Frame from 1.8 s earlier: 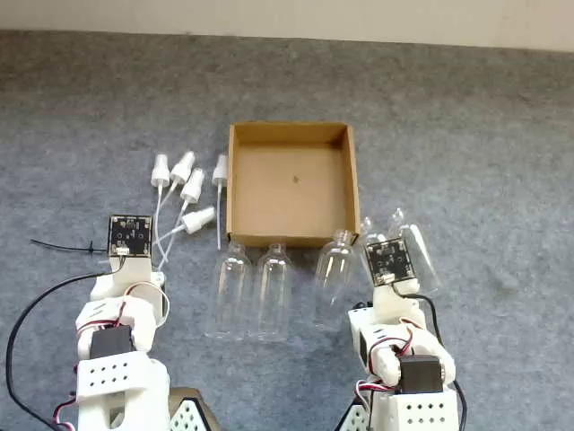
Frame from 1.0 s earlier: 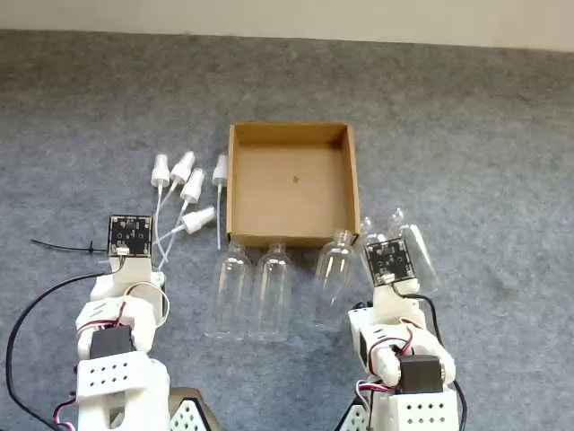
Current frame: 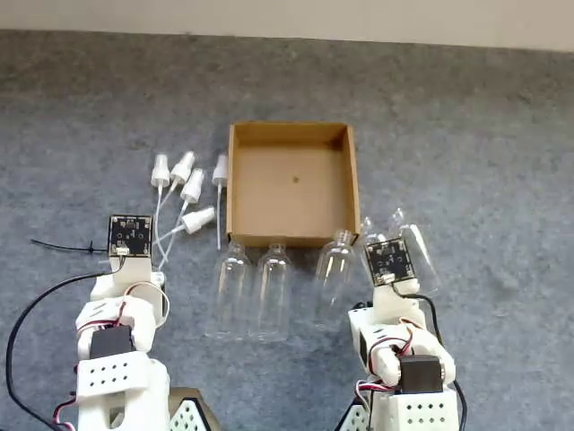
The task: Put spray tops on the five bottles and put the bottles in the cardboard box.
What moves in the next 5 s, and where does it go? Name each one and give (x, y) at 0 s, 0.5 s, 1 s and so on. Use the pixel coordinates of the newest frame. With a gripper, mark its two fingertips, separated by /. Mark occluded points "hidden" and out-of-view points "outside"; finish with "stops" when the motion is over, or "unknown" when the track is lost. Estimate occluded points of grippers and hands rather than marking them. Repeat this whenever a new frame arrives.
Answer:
right gripper: (368, 300)/(379, 297) (368, 300)/(379, 297) (368, 300)/(379, 297) (368, 300)/(379, 297) (368, 300)/(379, 297) (368, 300)/(379, 297) (368, 300)/(379, 297) (369, 277)/(382, 274) (375, 256)/(388, 252) (388, 245)/(403, 241) (396, 250)/(417, 241)

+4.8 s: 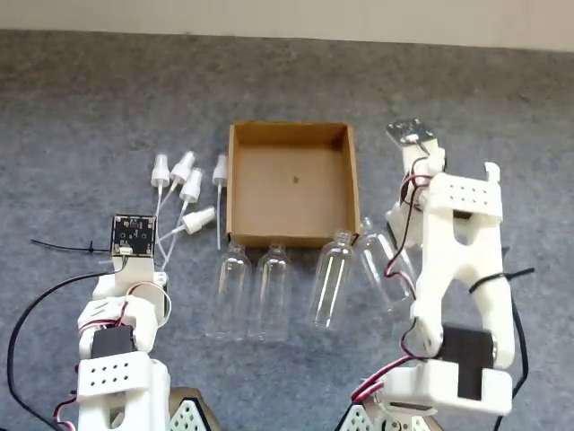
clear plastic bottle: hidden hidden hidden hidden hidden hidden hidden hidden hidden (318, 153) (313, 170)
white spray top: (190, 224) (190, 224) (190, 224) (190, 224) (190, 224) (190, 224) hidden hidden hidden (126, 117) (170, 100)
left gripper: (141, 275)/(152, 275) (141, 275)/(152, 275) (141, 275)/(152, 275) (134, 270)/(145, 271) (110, 244)/(124, 249) (130, 208)/(152, 224) (153, 208)/(170, 222) (176, 208)/(187, 221) (173, 162)/(185, 171) (130, 115)/(161, 120) (154, 83)/(197, 87)
right gripper: (397, 247)/(414, 241) (395, 253)/(422, 243) (394, 258)/(430, 244) (402, 255)/(439, 243) (406, 253)/(439, 245) (406, 251)/(439, 243) (407, 247)/(439, 239) (408, 244)/(439, 236) (393, 196)/(427, 187) (328, 148)/(368, 135) (286, 158)/(329, 141)

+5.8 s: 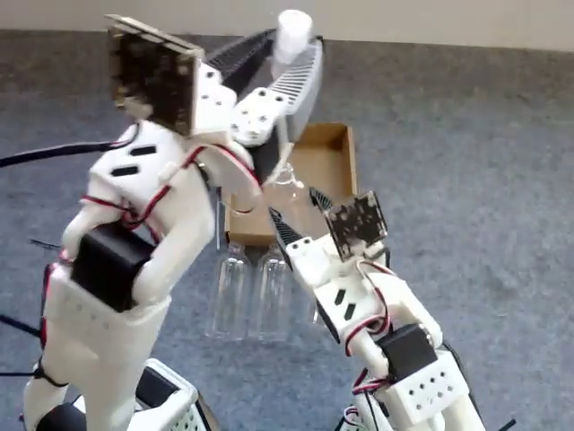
white spray top: (289, 54) (309, 64) (324, 92) (317, 69) (292, 54) (302, 66) (300, 104) (288, 152) (285, 159) stops
left gripper: (277, 30)/(319, 38) (300, 39)/(342, 50) (318, 68)/(354, 81) (309, 45)/(349, 57) (283, 28)/(323, 36) (294, 42)/(332, 52) (293, 81)/(328, 92) (272, 121)/(306, 131) (249, 104)/(288, 114) (236, 111)/(276, 119) (247, 130)/(279, 138)

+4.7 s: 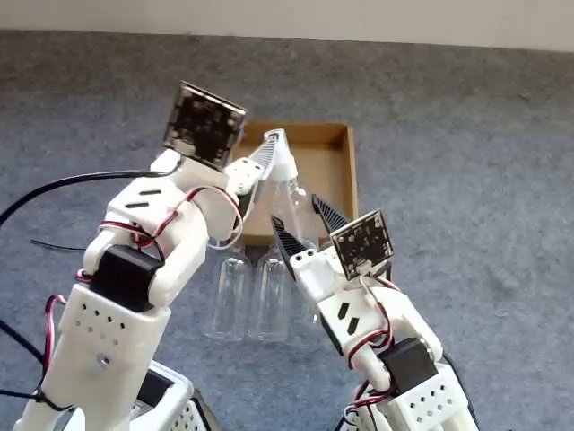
clear plastic bottle: (298, 223) (298, 223) (298, 223) (298, 224) (302, 213) (291, 193) (229, 175) (239, 176) (243, 146) (251, 126) (260, 131)
white spray top: (283, 163) (287, 163) (287, 163) (285, 166) (292, 154) (284, 132) (219, 113) (233, 116) (238, 94) (249, 79) (261, 91)
left gripper: (238, 128)/(276, 135) (253, 131)/(282, 140) (274, 88)/(297, 93) (264, 111)/(287, 118) (224, 147)/(246, 154) (181, 197)/(202, 204) (208, 223)/(228, 233) (210, 216)/(231, 224) (182, 209)/(202, 215) (170, 204)/(191, 208) (170, 203)/(191, 207)
right gripper: (272, 215)/(312, 194) (272, 215)/(312, 194) (272, 215)/(312, 194) (271, 215)/(312, 194) (276, 203)/(318, 184) (269, 183)/(310, 167) (212, 168)/(248, 149) (221, 167)/(257, 149) (225, 138)/(258, 124) (234, 116)/(265, 105) (245, 126)/(275, 117)

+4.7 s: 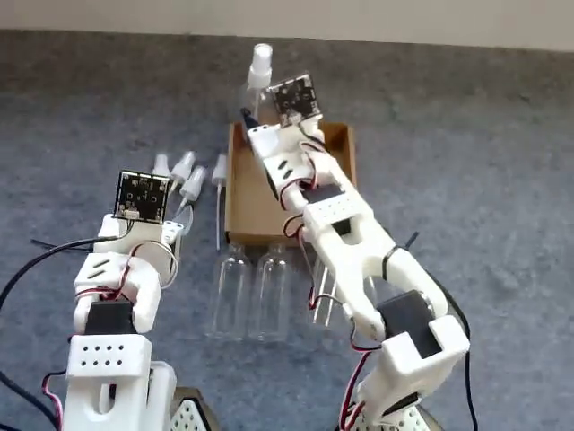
clear plastic bottle: (258, 119) (261, 139) (264, 137) stops
white spray top: (260, 73) (262, 102) (265, 100) stops
right gripper: (243, 110)/(274, 101) (247, 136)/(276, 127) (251, 142)/(284, 132) (251, 144)/(289, 133) (255, 154)/(295, 142) (286, 208)/(324, 195) (317, 271)/(352, 262) (318, 284)/(351, 277) (353, 255)/(385, 247) (433, 256)/(464, 252) (465, 267)/(496, 267)

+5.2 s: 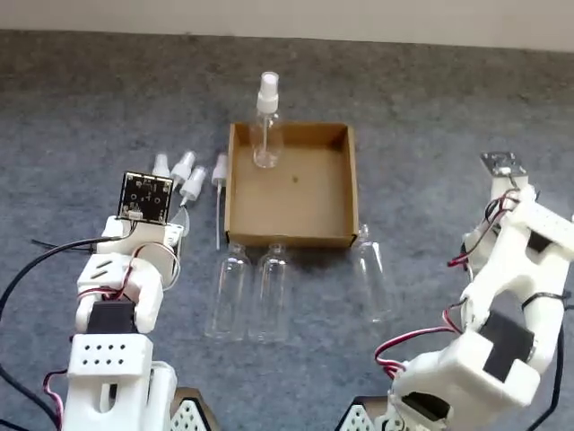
clear plastic bottle: hidden hidden hidden hidden hidden hidden hidden hidden (281, 221) (280, 237) (280, 254)
white spray top: (160, 181) (160, 181) (160, 181) (160, 181) (160, 181) (161, 182) (137, 187) (114, 192) (90, 198) (159, 167) (228, 136)
left gripper: (166, 205)/(186, 208) (166, 205)/(186, 208) (158, 203)/(178, 207) (117, 184)/(143, 185) (131, 162)/(160, 160) (151, 172)/(170, 172) (130, 168)/(152, 169) (110, 164)/(135, 165) (90, 160)/(117, 162) (159, 131)/(188, 136) (228, 103)/(259, 111)
right gripper: (466, 262)/(498, 264) (459, 265)/(489, 264) (458, 266)/(488, 264) (427, 230)/(460, 224) (419, 256)/(452, 245) (419, 256)/(452, 245) (364, 236)/(400, 223) (308, 216)/(347, 201) (253, 197)/(295, 180) (250, 215)/(290, 194) (247, 234)/(284, 209)

